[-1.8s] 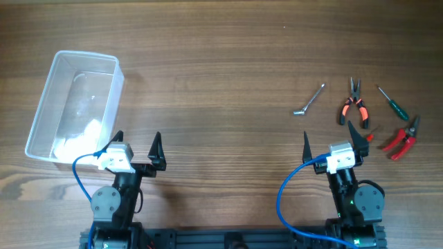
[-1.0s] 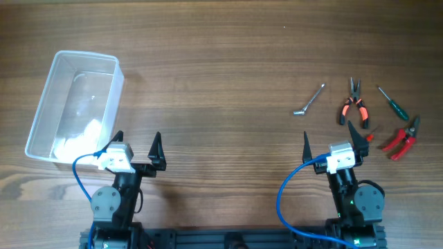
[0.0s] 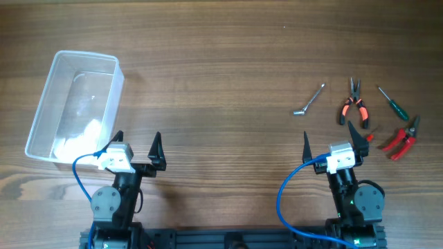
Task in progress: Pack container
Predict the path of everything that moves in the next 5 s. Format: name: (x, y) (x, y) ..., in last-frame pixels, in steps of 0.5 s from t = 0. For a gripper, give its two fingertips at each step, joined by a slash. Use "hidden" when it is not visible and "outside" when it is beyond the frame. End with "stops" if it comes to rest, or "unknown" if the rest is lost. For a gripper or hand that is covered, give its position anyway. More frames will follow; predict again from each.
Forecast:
clear plastic container: (76, 107) (76, 107) (76, 107) (76, 107) (76, 107) (76, 107) (76, 107) (76, 107) (76, 106) (78, 101) (137, 94)
robot's left gripper: (122, 131)/(157, 133) (122, 131)/(157, 133) (122, 131)/(157, 133) (119, 133)/(153, 131) (73, 127)/(110, 105) (59, 137)/(87, 104) (48, 156)/(59, 119) (66, 166)/(77, 133) (72, 168)/(79, 144) (76, 160)/(77, 156) (79, 142)/(79, 142)
robot's right gripper: (306, 132)/(346, 122) (306, 132)/(346, 122) (306, 132)/(346, 122) (306, 128)/(348, 118) (295, 97)/(328, 92) (287, 89)/(318, 90) (287, 91)/(319, 90) (288, 91)/(321, 90) (289, 97)/(321, 97) (289, 98)/(321, 98) (291, 96)/(324, 98)

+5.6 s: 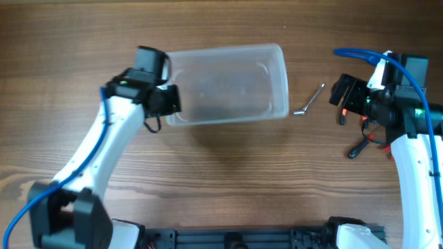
clear plastic container: (225, 85) (222, 95) (218, 97) stops
silver L-shaped socket wrench: (309, 101) (309, 101) (309, 101) (309, 101) (309, 101) (309, 101) (311, 101) (309, 82) hidden hidden hidden
robot's left gripper: (169, 103)/(169, 103) (153, 115)/(171, 113) (134, 75)/(170, 70) (97, 78)/(135, 66) (79, 82)/(116, 65) (81, 87)/(117, 70) (81, 87)/(117, 70) (81, 87)/(117, 70) (81, 89)/(118, 73) stops
robot's right gripper: (334, 87)/(370, 100) (333, 95)/(369, 108) (331, 100)/(366, 116) (325, 64)/(351, 88) (301, 85)/(325, 106) (304, 95)/(324, 112) (314, 103)/(314, 103) (308, 77)/(309, 77) (218, 84)/(218, 84) (217, 111)/(218, 102) (231, 69)/(259, 49)

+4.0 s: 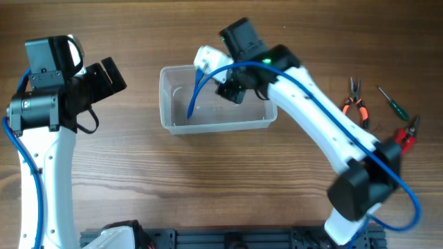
orange and black needle-nose pliers: (354, 104) (354, 104) (354, 104) (354, 104) (354, 104) (354, 104) (354, 104) (308, 96) (235, 89) (207, 92) (210, 101)
robot's right gripper: (218, 84)/(218, 84) (217, 111)/(218, 102) (231, 69)/(259, 49) (353, 83)/(389, 100) (338, 96)/(367, 110) (329, 104)/(356, 116) (339, 104)/(347, 108) (336, 107)/(338, 108) (244, 74)/(247, 72) (206, 97)/(208, 94) (205, 113)/(220, 93)

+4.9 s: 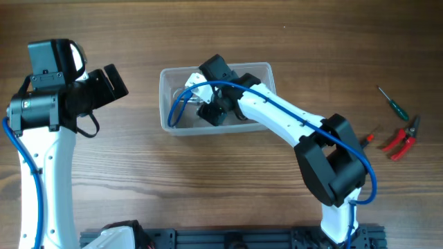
black and red screwdriver: (363, 143) (363, 143) (363, 143) (363, 143) (363, 143) (360, 140) (339, 118) (260, 64) (240, 96) (235, 116) (235, 116)
robot's right gripper: (204, 115)/(215, 96) (346, 79)/(380, 105) (371, 118)/(390, 150) (348, 128)/(370, 153) (344, 128)/(364, 151) (354, 138)/(359, 143) (342, 132)/(345, 134) (252, 71)/(255, 67) (241, 115)/(241, 112) (232, 114)/(245, 91) (376, 62)/(419, 65)

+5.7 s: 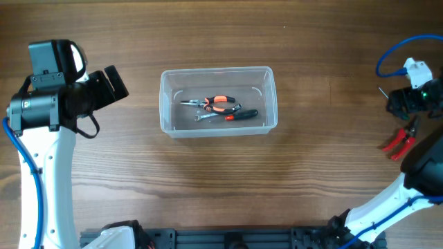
green screwdriver: (394, 104) (394, 104) (392, 104) (392, 103) (392, 101) hidden hidden (222, 126) stops
robot's right gripper: (389, 108)/(421, 101) (384, 112)/(413, 103) (385, 113)/(405, 107) (390, 109)/(396, 107) (390, 103)/(393, 103) (306, 42)/(309, 39) (221, 98)/(221, 94) (222, 129)/(225, 103) (311, 38)/(352, 46) (401, 93)/(415, 127) (393, 103)/(412, 133)

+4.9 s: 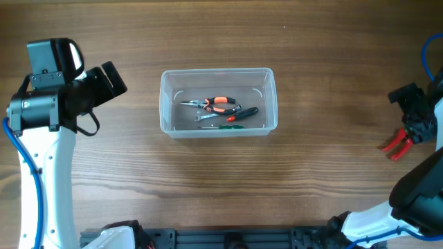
black and red screwdriver: (237, 116) (237, 116) (237, 116) (237, 116) (237, 116) (237, 116) hidden (243, 107) stops
red-handled snips: (404, 138) (404, 138) (404, 138) (400, 132) (392, 119) (283, 94) (224, 99) (221, 118) (222, 122) stops
robot's left gripper: (83, 95)/(119, 78) (83, 95)/(119, 78) (83, 95)/(119, 78) (83, 95)/(119, 78) (83, 95)/(119, 78) (83, 95)/(119, 78) (83, 96)/(119, 78) (83, 96)/(119, 78) (91, 51)/(130, 41) (62, 38)/(109, 33) (63, 129)/(112, 121)
robot's right gripper: (395, 103)/(413, 133) (383, 111)/(402, 138) (378, 118)/(397, 144) (387, 128)/(390, 132) (384, 127)/(386, 129) (287, 72)/(289, 71) (230, 109)/(231, 106) (228, 114)/(233, 99) (306, 4)/outside (375, 11)/(421, 4) (353, 95)/(401, 88)

